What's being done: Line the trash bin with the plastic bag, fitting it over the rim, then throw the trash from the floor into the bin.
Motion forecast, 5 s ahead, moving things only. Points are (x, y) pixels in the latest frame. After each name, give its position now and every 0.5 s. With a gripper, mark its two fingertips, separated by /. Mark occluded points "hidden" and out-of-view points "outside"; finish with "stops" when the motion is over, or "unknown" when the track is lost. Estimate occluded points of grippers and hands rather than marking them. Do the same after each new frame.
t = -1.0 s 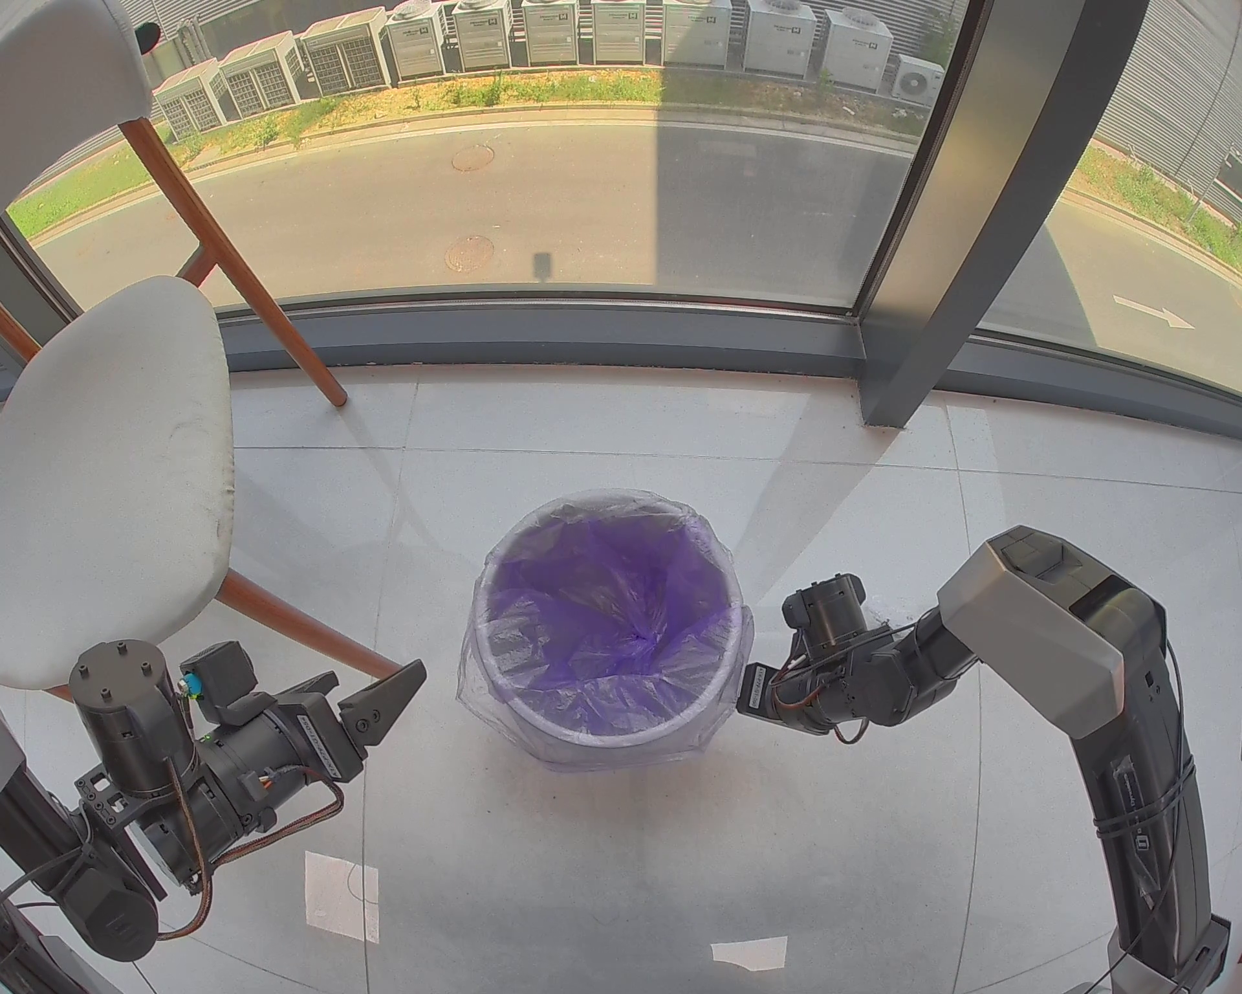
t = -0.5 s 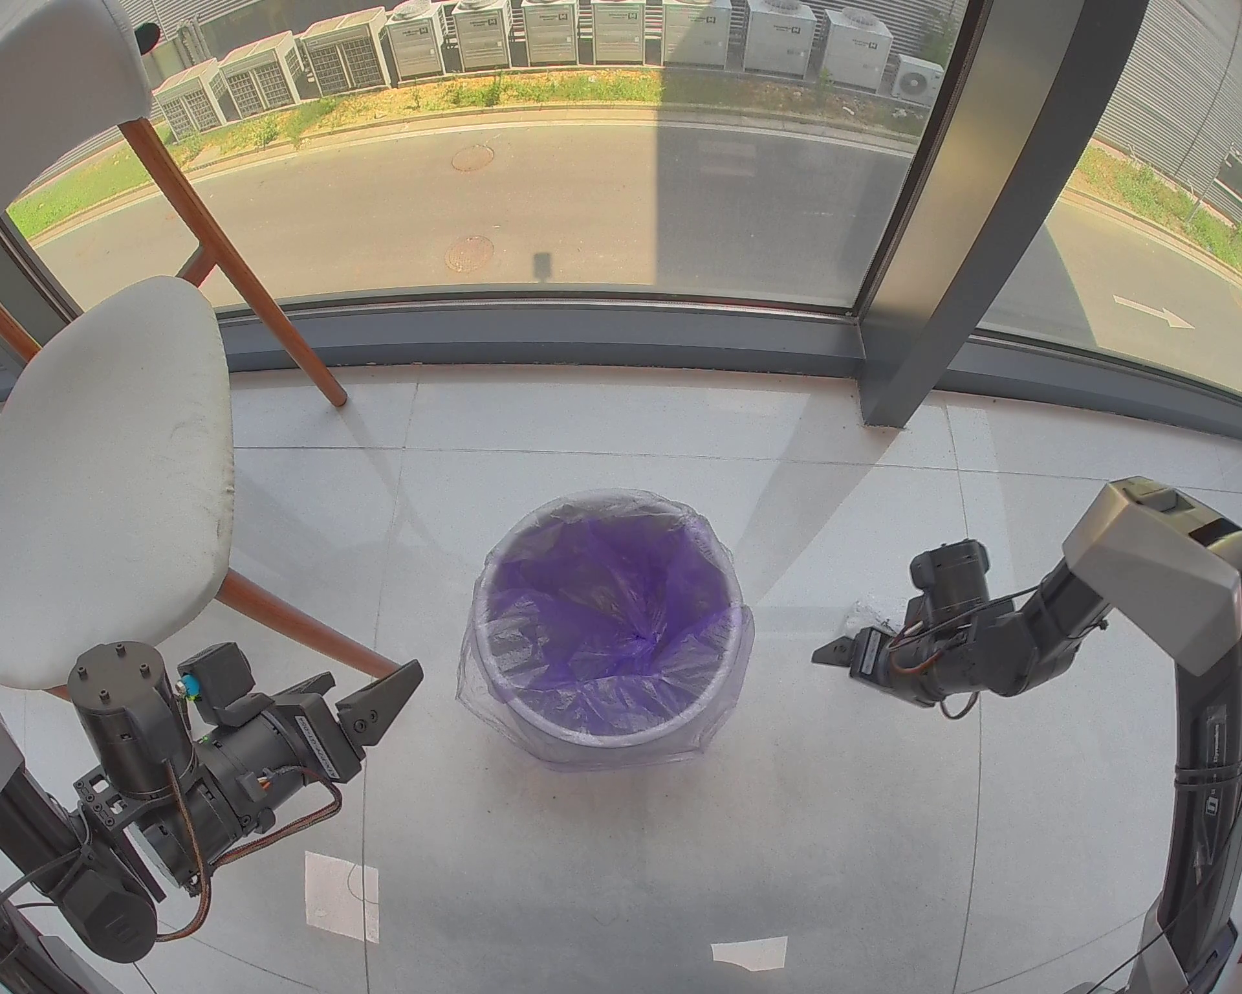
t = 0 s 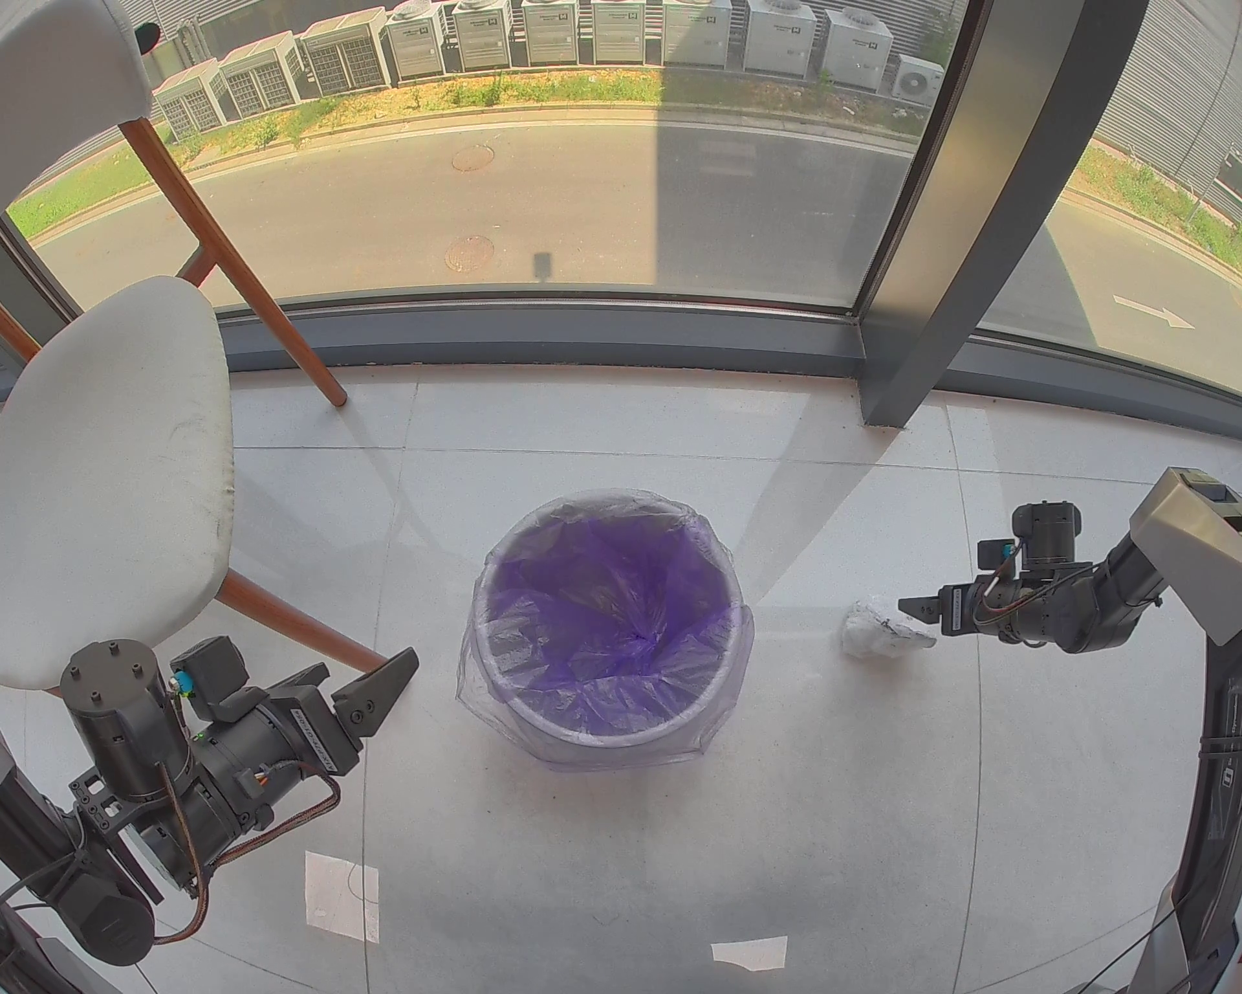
crumpled white tissue: (887, 629) (887, 629) (889, 634) (892, 646) (894, 657) (902, 648) (915, 628) (928, 608) (926, 526) (786, 499) (650, 565)
robot's left gripper: (327, 673)/(412, 660) (315, 671)/(399, 657) (307, 673)/(390, 659) (306, 671)/(388, 656) (306, 673)/(389, 659) (305, 673)/(388, 659) (304, 673)/(387, 660) (297, 657)/(380, 643) (259, 621)/(334, 601) (231, 585)/(300, 557) (215, 578)/(280, 548)
robot's right gripper: (902, 603)/(962, 598) (937, 602)/(976, 560) (927, 625)/(956, 575) (906, 640)/(934, 590) (913, 660)/(940, 609) (894, 671)/(922, 622) (893, 657)/(896, 651) (928, 599)/(932, 592) (932, 510)/(937, 505) (798, 486)/(807, 480) (670, 544)/(680, 539)

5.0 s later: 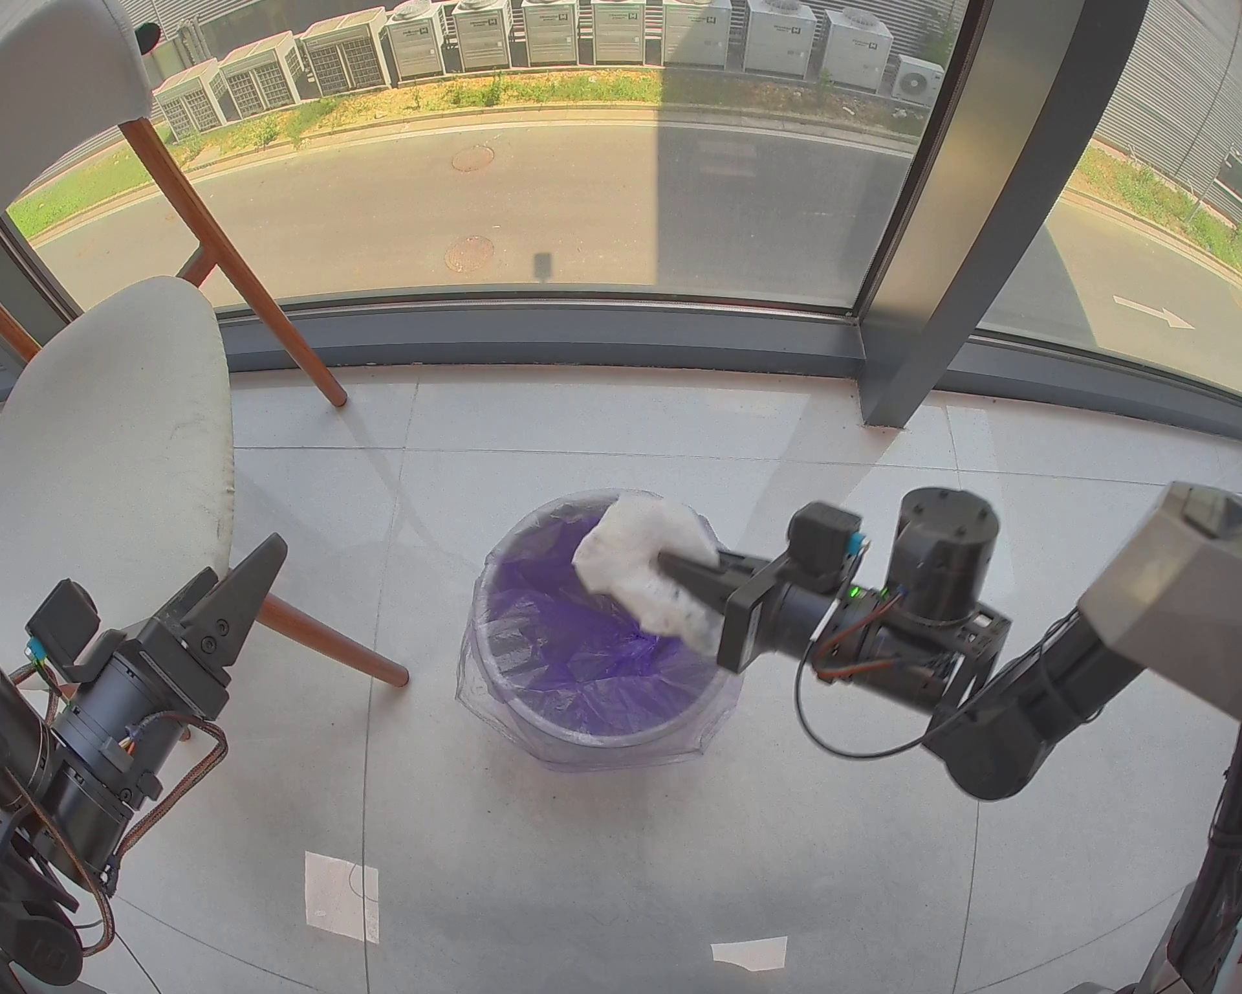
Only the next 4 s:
crumpled white tissue: (650, 565) (589, 600) (596, 590) (603, 612) stops
robot's left gripper: (215, 578)/(280, 548) (213, 577)/(277, 546) (210, 579)/(273, 548) (180, 561)/(238, 522) (130, 569)/(180, 527) (65, 618)/(112, 580) (78, 794)/(150, 816) (52, 830)/(133, 864) (52, 830)/(136, 870)
robot's right gripper: (670, 544)/(680, 539) (599, 591)/(609, 585) (605, 576)/(618, 570) (593, 543)/(677, 511) (814, 409)/(895, 406) (1120, 476)/(1175, 474) (1178, 760)/(1237, 716) (1164, 834)/(1230, 786) (1165, 835)/(1233, 785)

